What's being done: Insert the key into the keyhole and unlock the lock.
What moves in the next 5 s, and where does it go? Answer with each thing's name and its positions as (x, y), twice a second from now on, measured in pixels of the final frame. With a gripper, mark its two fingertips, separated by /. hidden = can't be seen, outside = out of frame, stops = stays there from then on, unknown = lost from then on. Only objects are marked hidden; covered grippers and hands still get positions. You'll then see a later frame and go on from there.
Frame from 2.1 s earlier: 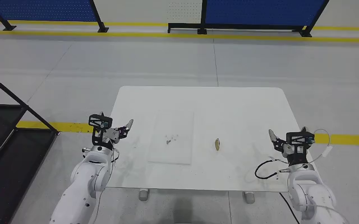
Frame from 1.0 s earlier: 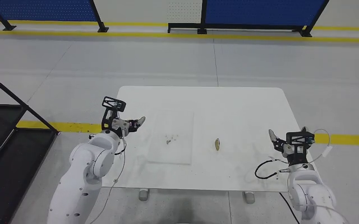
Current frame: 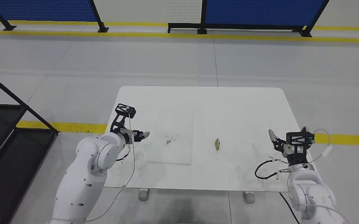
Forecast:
robot's left gripper: (123, 125)/(151, 134) (125, 132)/(153, 141) (129, 137)/(156, 145) (135, 139)/(161, 148) (140, 138)/(166, 147) (145, 138)/(170, 146) (151, 136)/(176, 144) (161, 137)/(174, 141) (165, 138)/(174, 140) (169, 139)/(171, 140) (169, 139)/(169, 139)

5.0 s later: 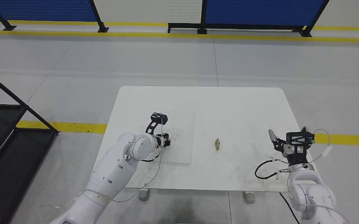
small silver key: hidden hidden hidden hidden (168, 137) (164, 144) stops
robot's left gripper: (169, 139)/(169, 139) (169, 139)/(169, 139) (166, 143)/(166, 143) (168, 138)/(168, 138) (168, 135)/(168, 135) (162, 142)/(162, 141) stops
robot's right gripper: (265, 131)/(303, 129) (265, 131)/(303, 129) (265, 131)/(303, 129) (265, 131)/(303, 129) (265, 131)/(303, 129) (265, 131)/(303, 129) (265, 131)/(303, 129) (227, 143)/(257, 131) (213, 137)/(241, 121) (205, 146)/(231, 131) (206, 143)/(233, 131)

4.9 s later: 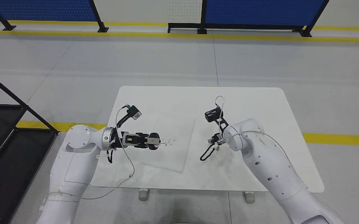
small silver key: (162, 143) (162, 143) (162, 143) (162, 143) (162, 143) (162, 143) (162, 143) (162, 143) (162, 143) (165, 144) (179, 148)
brass padlock: (217, 144) (217, 144) (217, 144) (217, 144) (216, 144) (216, 143) (215, 149) (214, 151) stops
robot's left gripper: (161, 141)/(161, 141) (161, 141)/(161, 141) (161, 141)/(161, 141) (161, 141)/(161, 141) (161, 141)/(161, 141) (161, 141)/(161, 141) (161, 141)/(161, 141) (161, 141)/(161, 141) (161, 141)/(161, 141) (163, 141)/(163, 141) (180, 145)/(180, 145)
robot's right gripper: (206, 144)/(233, 131) (205, 148)/(231, 136) (211, 147)/(223, 142) (212, 148)/(219, 145) (213, 139)/(213, 139) (211, 140)/(212, 140) (208, 150)/(209, 150) stops

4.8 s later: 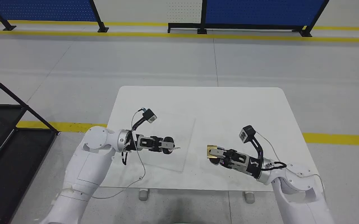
small silver key: (176, 148) (185, 147) (193, 149) (196, 151) (196, 149) (199, 151) (200, 151) (201, 151) (202, 149) (202, 148) (197, 151)
robot's left gripper: (175, 146)/(175, 146) (185, 144)/(185, 144) (194, 148)/(194, 148) (195, 149)/(195, 149) (196, 147)/(196, 147) (199, 148)/(199, 148) (201, 148)/(201, 148) (201, 149)/(201, 148) (201, 148)/(201, 148) (203, 147)/(203, 147) (196, 149)/(196, 149)

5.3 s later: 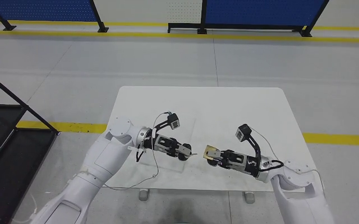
small silver key: (192, 154) (193, 160) (194, 161) (195, 163) (196, 163) stops
brass padlock: (212, 153) (211, 161) (209, 161) (209, 164) (209, 165) (208, 165) stops
robot's left gripper: (192, 153)/(192, 153) (193, 160)/(193, 159) (194, 161)/(194, 161) (194, 161)/(194, 161) (195, 163)/(195, 163) (195, 163)/(195, 163) (195, 163)/(195, 163) stops
robot's right gripper: (206, 154)/(206, 154) (206, 164)/(206, 164) (203, 164)/(203, 164) (204, 167)/(204, 167) (203, 168)/(203, 168) (203, 168)/(203, 168) (203, 168)/(203, 168) (202, 167)/(202, 167) (202, 168)/(202, 168) (201, 170)/(201, 170) (200, 170)/(200, 171)

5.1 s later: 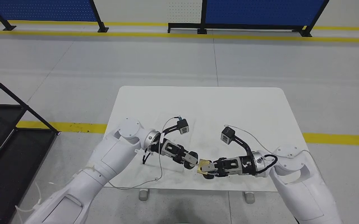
robot's left gripper: (198, 163)/(198, 163) (198, 163)/(198, 159) (191, 160)/(189, 150) (186, 160)/(190, 134) (187, 153)/(189, 118) (189, 158)/(194, 121) (186, 168)/(192, 134) (187, 169)/(191, 136) (187, 170)/(193, 141) (184, 167)/(189, 152) (190, 162)/(192, 152)

